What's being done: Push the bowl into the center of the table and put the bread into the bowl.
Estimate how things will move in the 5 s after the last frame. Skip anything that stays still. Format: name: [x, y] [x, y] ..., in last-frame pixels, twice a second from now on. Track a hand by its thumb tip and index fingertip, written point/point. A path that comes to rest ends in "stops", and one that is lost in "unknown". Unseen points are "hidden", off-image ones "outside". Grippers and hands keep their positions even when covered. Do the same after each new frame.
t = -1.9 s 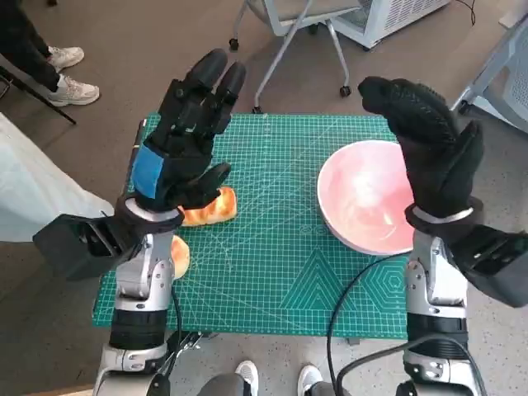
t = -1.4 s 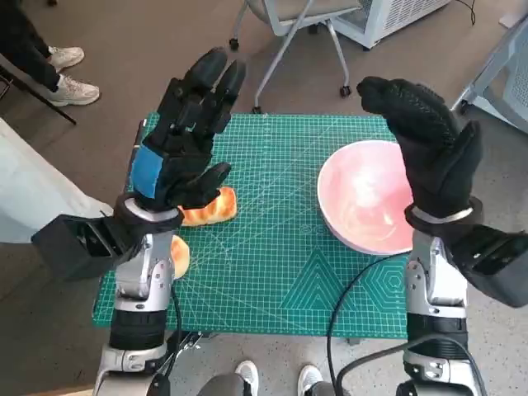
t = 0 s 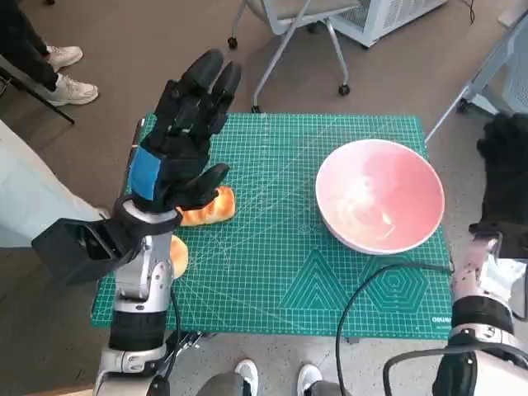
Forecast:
pink bowl: [380, 197] [380, 197] [370, 200] [340, 199] [317, 199] [298, 200] [293, 200] stops
left robot hand: [225, 167]/[236, 64] [225, 168]/[234, 68] [219, 168]/[228, 67] [208, 172]/[213, 71] [198, 174]/[200, 73] [195, 176]/[197, 76] [198, 176]/[200, 77] [202, 174]/[206, 75] [209, 171]/[213, 71] [219, 164]/[227, 55] [224, 167]/[236, 44]
right robot hand: [526, 134]/[500, 117] [521, 161]/[476, 147] [478, 166]/[437, 154] [448, 154]/[408, 144] [422, 144]/[383, 137] [400, 136]/[362, 132] [405, 123]/[356, 114] [424, 105]/[356, 87] [439, 97]/[352, 70] [440, 124]/[338, 90] [438, 127]/[333, 93]

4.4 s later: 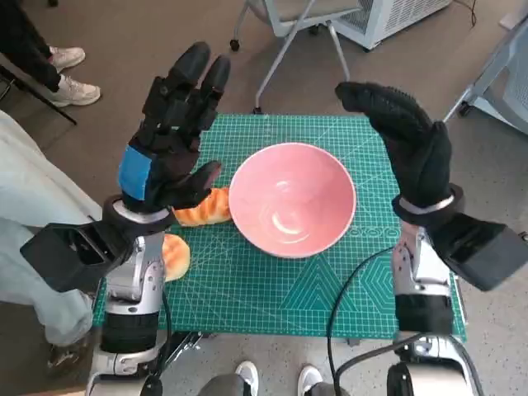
oblong bread loaf: [205, 206] [205, 206] [205, 206] [205, 206] [205, 206] [205, 206] [205, 206] [205, 206] [203, 199] [186, 198] [154, 138]
left robot hand: [218, 164]/[224, 58] [223, 163]/[235, 42] [219, 178]/[229, 58] [184, 191]/[197, 96] [188, 218]/[206, 141] [195, 220]/[215, 159] [200, 222]/[216, 169] [204, 221]/[218, 177] [203, 215]/[218, 176] [186, 211]/[202, 177] [148, 154]/[165, 116]

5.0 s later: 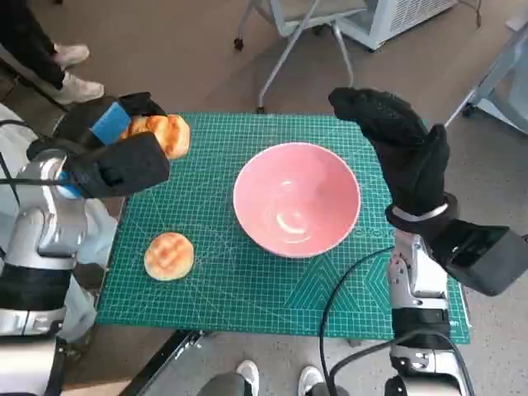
oblong bread loaf: [154, 138] [227, 159] [268, 191] [272, 200] [276, 215] [294, 203] [295, 207] [293, 215] stops
left robot hand: [148, 154]/[165, 116] [211, 174]/[247, 134] [248, 205]/[290, 171] [253, 211]/[293, 182] [257, 224]/[304, 182] [244, 231]/[293, 174] [199, 240]/[246, 172] [157, 253]/[203, 176] [155, 275]/[203, 199] [153, 292]/[202, 220] [150, 295]/[198, 228]
right robot hand: [440, 126]/[332, 96] [441, 125]/[332, 96] [449, 129]/[339, 97] [450, 130]/[340, 100] [449, 132]/[340, 102] [446, 133]/[338, 102] [442, 135]/[334, 105] [439, 137]/[331, 107] [438, 134]/[329, 107] [438, 134]/[329, 108] [443, 137]/[334, 110]

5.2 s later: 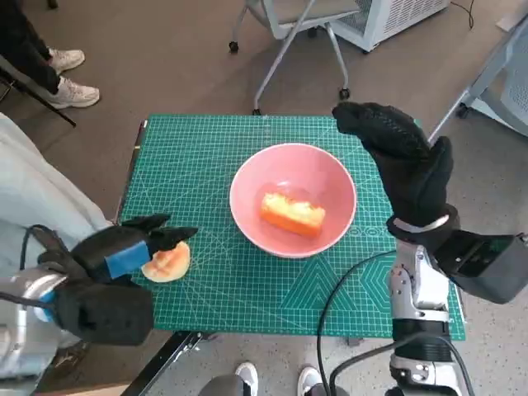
round bread bun: [166, 257] [166, 257] [166, 257] [164, 252] [163, 255] [175, 232] [221, 195] [282, 190] [307, 194] [310, 200] [315, 201]
left robot hand: [148, 295]/[197, 230] [153, 290]/[191, 234] [156, 284]/[191, 232] [151, 269]/[186, 236] [150, 269]/[187, 242] [156, 246]/[200, 215] [195, 209]/[248, 174] [256, 200]/[310, 171] [284, 205]/[336, 177] [286, 213]/[330, 169] [285, 217]/[320, 147]
right robot hand: [445, 139]/[336, 111] [446, 140]/[337, 111] [446, 140]/[338, 111] [446, 140]/[338, 111] [447, 140]/[339, 111] [450, 141]/[342, 112] [449, 144]/[343, 115] [454, 148]/[348, 119] [459, 153]/[355, 123] [460, 156]/[358, 125] [459, 158]/[358, 125]

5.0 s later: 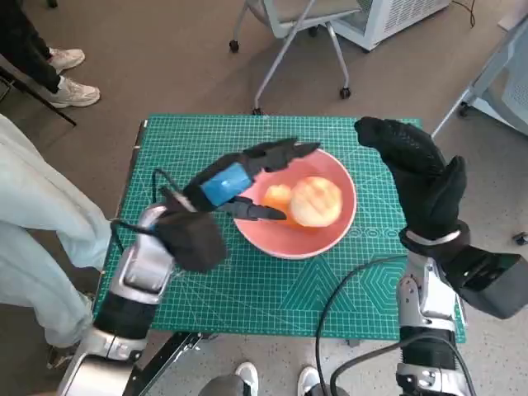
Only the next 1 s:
round bread bun: [315, 201] [299, 210] [282, 218]
left robot hand: [285, 217]/[319, 145] [268, 199]/[282, 118] [250, 180]/[244, 90]

